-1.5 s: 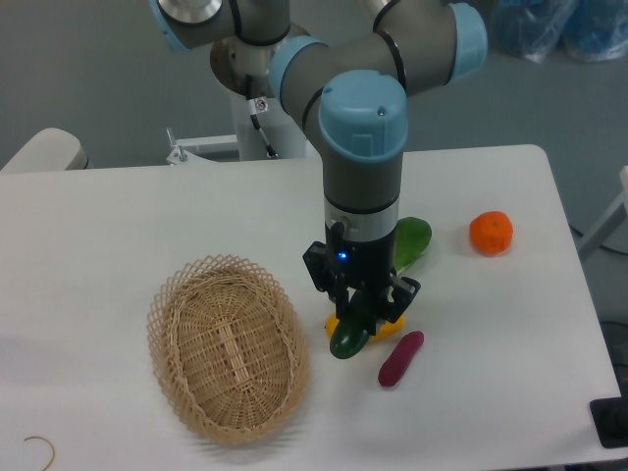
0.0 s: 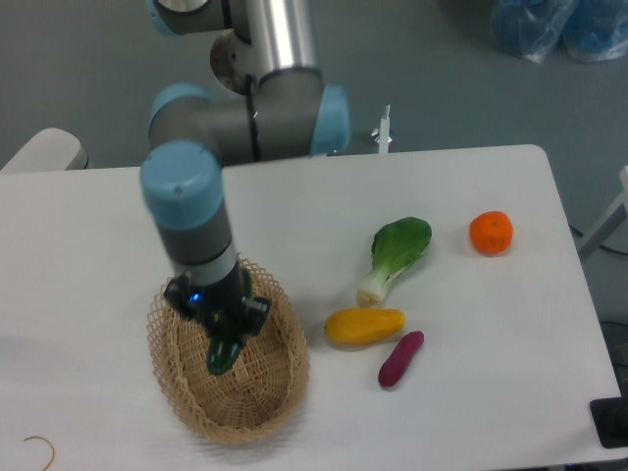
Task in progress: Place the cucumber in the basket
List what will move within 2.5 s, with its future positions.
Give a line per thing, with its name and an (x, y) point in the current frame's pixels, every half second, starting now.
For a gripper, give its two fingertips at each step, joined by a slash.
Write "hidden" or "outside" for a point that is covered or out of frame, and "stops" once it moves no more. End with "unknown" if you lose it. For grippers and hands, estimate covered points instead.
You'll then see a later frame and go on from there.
dark green cucumber: (232, 322) (222, 346) (223, 355) (225, 361) stops
gripper: (231, 336)/(223, 334) (223, 366)/(215, 366) (229, 373)/(216, 372) (246, 381)/(189, 377) (339, 363)/(276, 354) (445, 309)/(387, 281)

